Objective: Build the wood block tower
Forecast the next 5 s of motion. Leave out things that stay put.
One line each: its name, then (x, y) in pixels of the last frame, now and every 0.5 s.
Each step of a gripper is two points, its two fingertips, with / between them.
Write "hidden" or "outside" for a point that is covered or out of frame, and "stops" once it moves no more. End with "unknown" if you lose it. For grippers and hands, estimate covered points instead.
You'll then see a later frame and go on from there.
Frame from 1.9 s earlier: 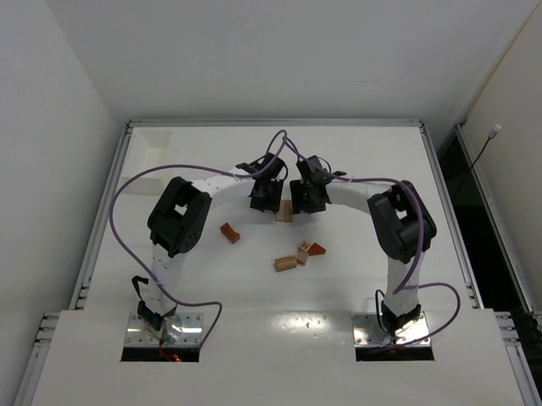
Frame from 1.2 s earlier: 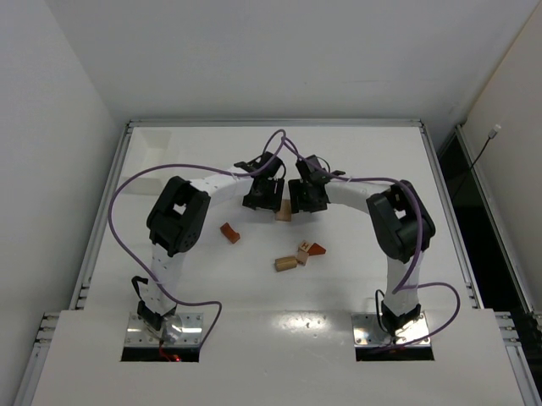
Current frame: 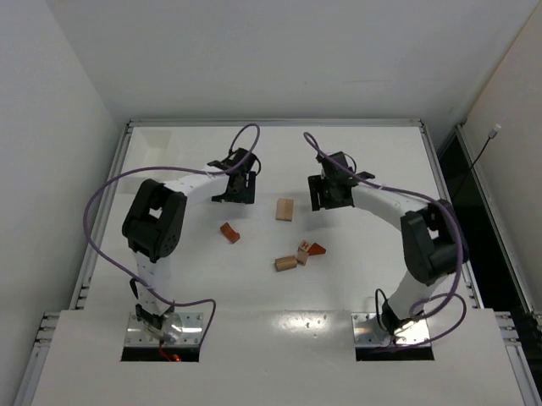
small light wooden cube: (302, 257) (302, 257) (302, 257) hidden (302, 257) (302, 258) (302, 263) (302, 268) stops
robot's left gripper: (225, 201)/(246, 203) (248, 208)/(263, 220) (217, 201)/(234, 208) (200, 200)/(218, 203) (200, 202)/(217, 204) (200, 202)/(217, 204) (199, 202)/(216, 204) (201, 204)/(217, 206) (201, 205)/(218, 206) (200, 206)/(222, 207) (199, 208)/(222, 209)
robot's right gripper: (314, 207)/(328, 205) (320, 232)/(327, 210) (313, 268)/(313, 240) (298, 261)/(303, 239) (289, 227)/(289, 227) (290, 236)/(290, 236) (296, 248)/(296, 248) (295, 249)/(300, 240) (287, 245)/(299, 222) (307, 273)/(311, 247) (304, 278)/(307, 253)

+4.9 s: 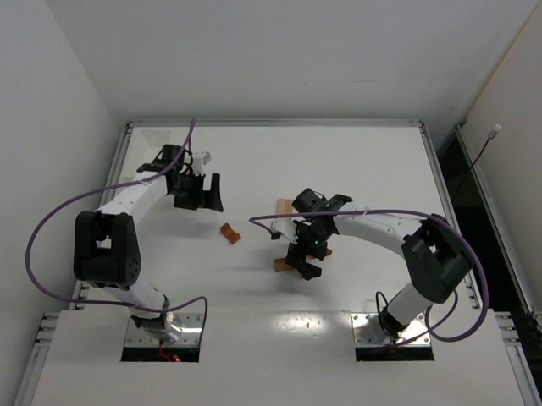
wooden cube with letter H: hidden (311, 250) hidden hidden (297, 223) (292, 209) (291, 202) (290, 200) (286, 203) stops
robot's right gripper: (305, 279)/(308, 254) (303, 265)/(312, 240) (304, 253)/(310, 240) (307, 251)/(311, 246) (301, 234)/(303, 229) (287, 205)/(288, 200) (290, 197)/(290, 192) (288, 199)/(288, 194) (280, 203)/(281, 198) stops

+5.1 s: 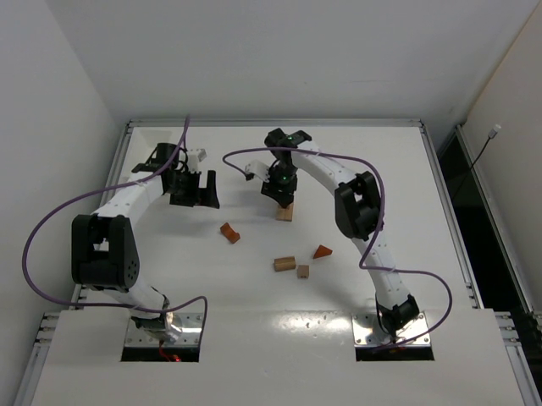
small light wooden cube: (302, 271) (302, 271) (302, 271) (302, 271) (302, 271) hidden hidden hidden (293, 229) (284, 205) (284, 211)
robot's right gripper: (284, 206)/(285, 197) (286, 197)/(288, 184) (325, 276)/(327, 264) (310, 265)/(312, 251) (306, 274)/(306, 259) (304, 279)/(305, 265) (301, 276)/(301, 271) (294, 255)/(295, 249) (289, 231)/(293, 227) (280, 200)/(286, 200) (281, 212)/(287, 213)

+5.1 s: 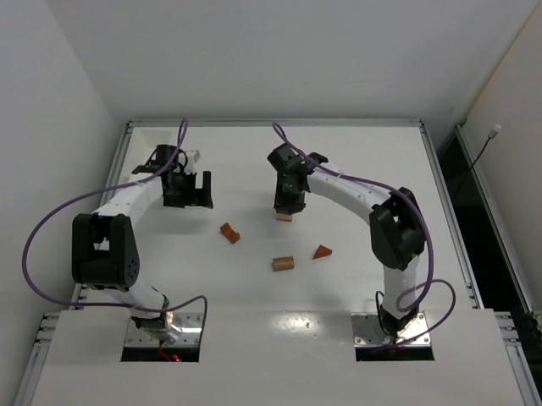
robot's left gripper: (187, 206)/(212, 206) (188, 206)/(213, 206) (189, 208)/(214, 207) (190, 207)/(215, 206) (192, 207)/(216, 206) (192, 207)/(216, 206) (208, 207)/(232, 217) (278, 246)/(282, 269) (283, 248)/(284, 270) (285, 258)/(285, 264) (290, 204)/(295, 209)
robot's right gripper: (280, 211)/(286, 212) (280, 212)/(286, 213) (282, 212)/(287, 213) (280, 209)/(285, 210) (280, 209)/(286, 210) (272, 209)/(292, 210) (286, 199)/(308, 188) (360, 193)/(386, 181) (391, 195)/(421, 188) (398, 198)/(428, 193) (384, 197)/(410, 196)

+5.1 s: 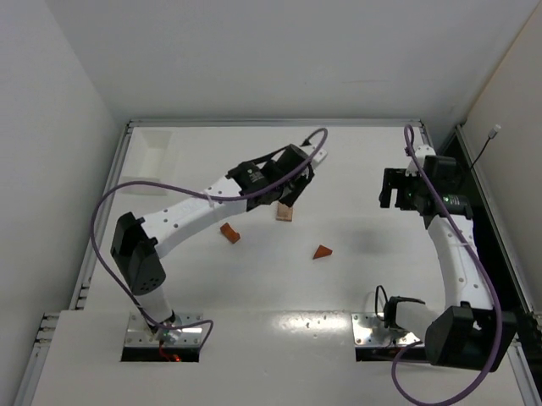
tan wooden cylinder: hidden (279, 182) (280, 191) (284, 198) (285, 196) (285, 197) (285, 199) stops
robot's left gripper: (287, 189)/(292, 193) (272, 187)/(278, 189) (280, 191)/(285, 192) (285, 198)/(291, 200) (285, 197)/(291, 197) (284, 197)/(290, 198) (283, 200)/(289, 201) (282, 203)/(288, 204) (278, 205)/(296, 207) (267, 195)/(295, 198) (213, 201)/(241, 214)
robot's right gripper: (381, 196)/(406, 197) (378, 195)/(401, 198) (381, 195)/(403, 199) (382, 197)/(404, 202) (383, 198)/(405, 204) (383, 198)/(405, 204) (384, 199)/(405, 205) (384, 199)/(405, 205) (383, 200)/(404, 206) (377, 208)/(399, 212) (369, 208)/(393, 204)

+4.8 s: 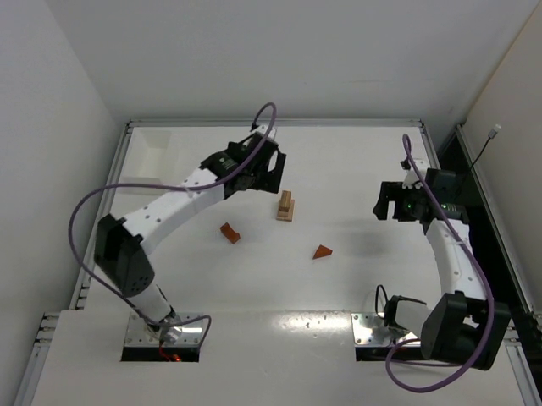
red-brown arch block: (229, 233) (229, 233) (229, 233) (229, 233) (229, 233) (229, 233) (229, 233) (229, 233) (232, 235) (232, 221) (231, 204)
robot's left gripper: (241, 177)/(272, 184) (214, 216)/(235, 235) (222, 216)/(237, 236) (226, 213)/(241, 232) (223, 220)/(240, 237) (227, 221)/(244, 239) (226, 222)/(243, 239) (226, 226)/(241, 241) (229, 230)/(239, 238) (250, 218)/(256, 216) (239, 215)/(240, 206)
robot's right gripper: (374, 210)/(397, 209) (365, 204)/(389, 198) (363, 204)/(386, 198) (364, 204)/(387, 198) (364, 204)/(387, 198) (364, 204)/(387, 198) (364, 204)/(387, 198) (364, 204)/(387, 198) (365, 203)/(387, 197) (348, 193)/(369, 182) (292, 212)/(306, 193)

